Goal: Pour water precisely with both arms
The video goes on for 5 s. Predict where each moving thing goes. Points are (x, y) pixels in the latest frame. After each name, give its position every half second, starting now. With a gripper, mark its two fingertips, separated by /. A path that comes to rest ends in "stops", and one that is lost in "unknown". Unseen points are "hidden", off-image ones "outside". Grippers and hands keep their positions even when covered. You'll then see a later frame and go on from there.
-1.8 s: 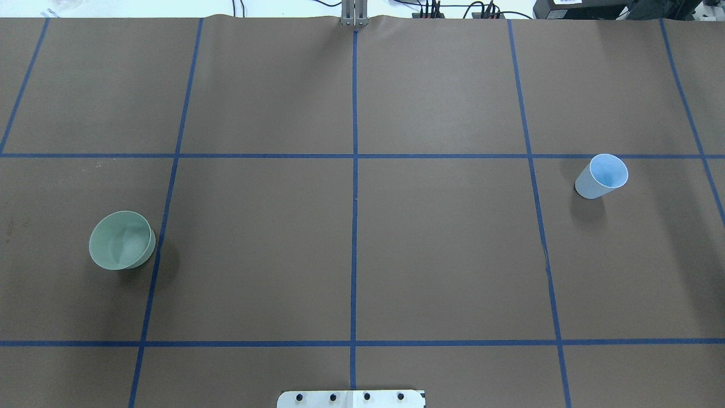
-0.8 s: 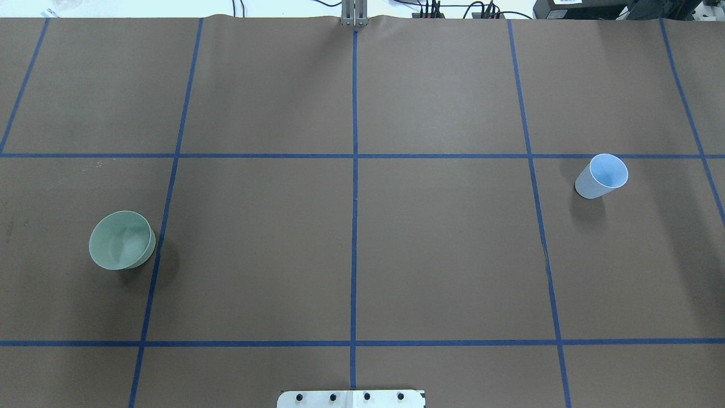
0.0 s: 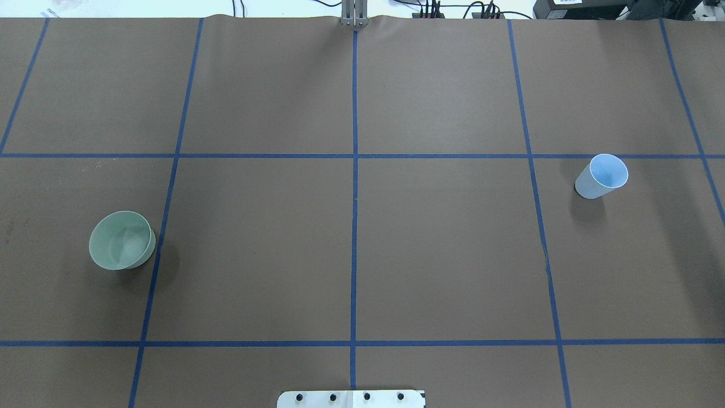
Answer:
pale green bowl: (122, 240) (122, 240) (122, 240) (122, 240) (122, 240) (122, 240) (139, 223) (157, 202) (191, 177) (312, 153) (352, 165)
robot's left gripper: outside outside outside/(41, 189) (41, 228)/(83, 222) (63, 246)/(104, 241) (78, 239)/(118, 235) (95, 239)/(111, 237) (108, 237)/(109, 237) (159, 185)/(160, 185) (286, 163)/(287, 163) (329, 174)/(330, 174)

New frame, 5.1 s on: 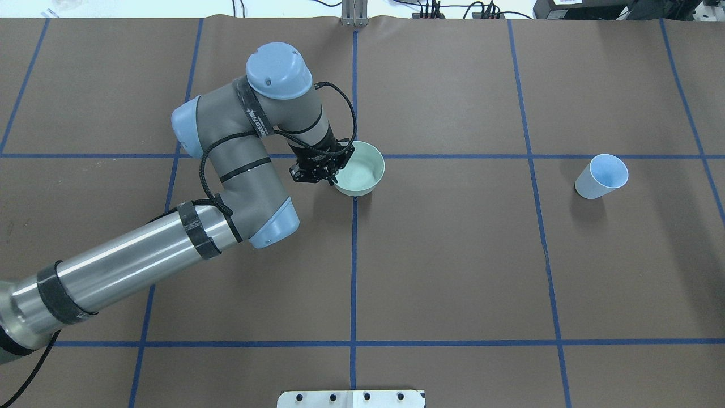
robot's left gripper: (332, 181)/(333, 181) (334, 195)/(336, 193) (296, 165)/(327, 147) (210, 134)/(250, 110) (174, 138)/(215, 116) (165, 146)/(206, 124) (164, 149)/(205, 127) stops
robot's right gripper: outside outside outside outside (710, 155)/outside (646, 201)/(702, 212) (613, 225)/(665, 234) (598, 214)/(645, 222) (592, 207)/(636, 211) (585, 209)/(627, 210) (584, 204)/(627, 204)

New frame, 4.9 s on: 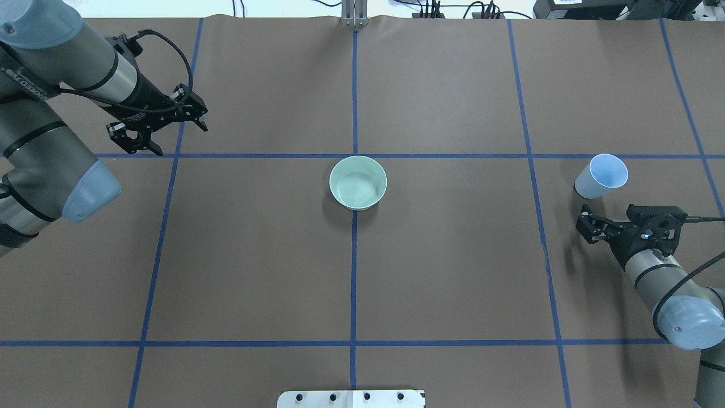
light blue cup: (602, 176) (602, 176) (602, 176) (602, 176) (601, 170) (599, 161) (576, 123) (523, 103) (468, 133) (413, 162) (394, 174)
robot's left gripper: (163, 151)/(204, 129) (163, 151)/(203, 129) (163, 152)/(204, 129) (163, 152)/(204, 130) (163, 152)/(203, 130) (163, 152)/(204, 130) (163, 152)/(204, 130) (159, 152)/(201, 130) (136, 158)/(180, 140) (97, 156)/(142, 147) (61, 150)/(107, 145)
robot's right gripper: (585, 207)/(627, 207) (583, 192)/(626, 192) (581, 183)/(624, 183) (577, 176)/(620, 176) (576, 172)/(617, 172) (579, 158)/(611, 158) (555, 124)/(587, 117) (496, 111)/(526, 97) (406, 159)/(432, 140) (385, 180)/(409, 158) (379, 187)/(402, 164)

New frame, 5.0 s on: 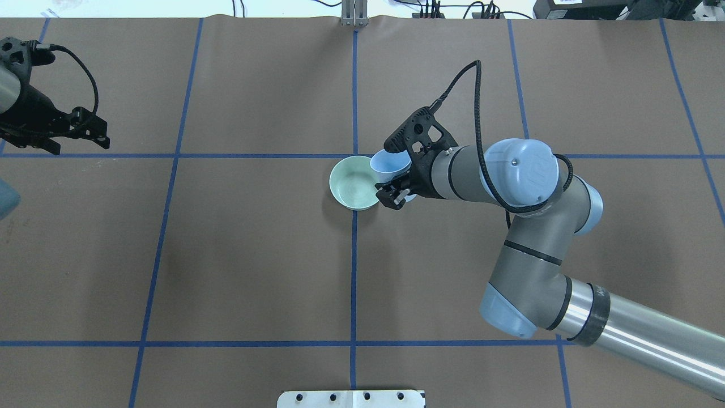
light blue cup: (394, 175) (388, 178) (387, 184) (385, 189) (382, 191) (381, 192) hidden hidden (368, 189) (391, 155) (516, 124)
robot's left gripper: (61, 150)/(107, 145) (54, 148)/(101, 143) (50, 146)/(97, 141) (48, 146)/(94, 140) (40, 143)/(87, 136) stops
robot's right gripper: (379, 187)/(402, 164) (373, 190)/(395, 167) (375, 199)/(397, 176) (373, 202)/(394, 179) (373, 205)/(394, 181) (377, 209)/(399, 185) (373, 209)/(396, 184) (372, 211)/(394, 186) (355, 202)/(379, 180) (369, 169)/(397, 150) (488, 127)/(525, 122)

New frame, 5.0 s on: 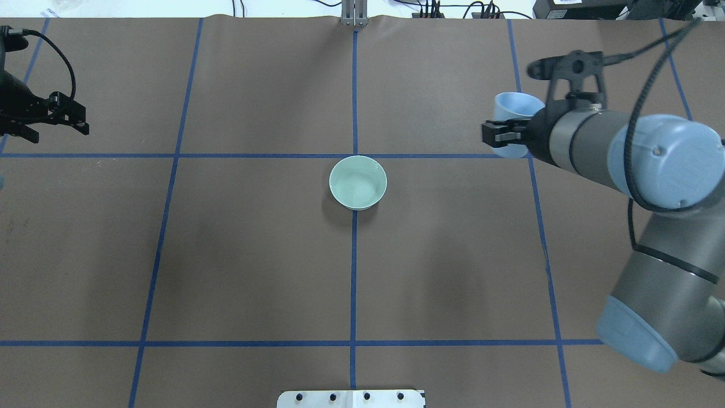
light blue cup: (517, 124) (585, 144) (601, 176) (613, 207) (614, 210) (616, 212) (617, 215) (615, 221) stops
robot's right gripper: (489, 127)/(527, 122) (569, 139)/(607, 147) (576, 186)/(613, 193) (591, 201)/(627, 208) (597, 204)/(633, 211) (598, 205)/(634, 212) (597, 207)/(637, 214) (593, 208)/(640, 217) (603, 208)/(651, 216) (613, 204)/(662, 210) (612, 185)/(665, 189)

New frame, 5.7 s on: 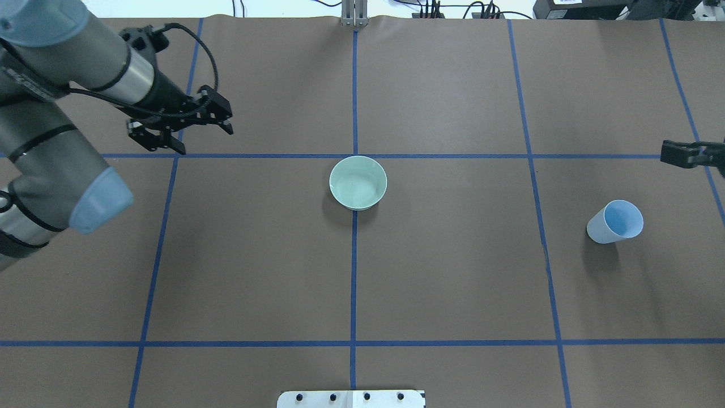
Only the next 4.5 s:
pale green bowl: (358, 182) (358, 182) (358, 182) (358, 182) (358, 182) (306, 174) (251, 165) (195, 157) (109, 179) (45, 198)
robot's left gripper: (183, 148)/(227, 130) (273, 179)/(317, 162) (312, 195)/(353, 181) (316, 194)/(354, 181) (325, 193)/(345, 186) (336, 183)/(337, 183) (304, 158)/(304, 157) (173, 161)/(174, 161) (52, 179)/(53, 179) (23, 198)/(24, 198)
robot's right gripper: (666, 146)/(722, 143) (705, 150)/outside (718, 151)/outside (717, 153)/outside (717, 153)/outside (716, 152)/outside (715, 151)/outside stops

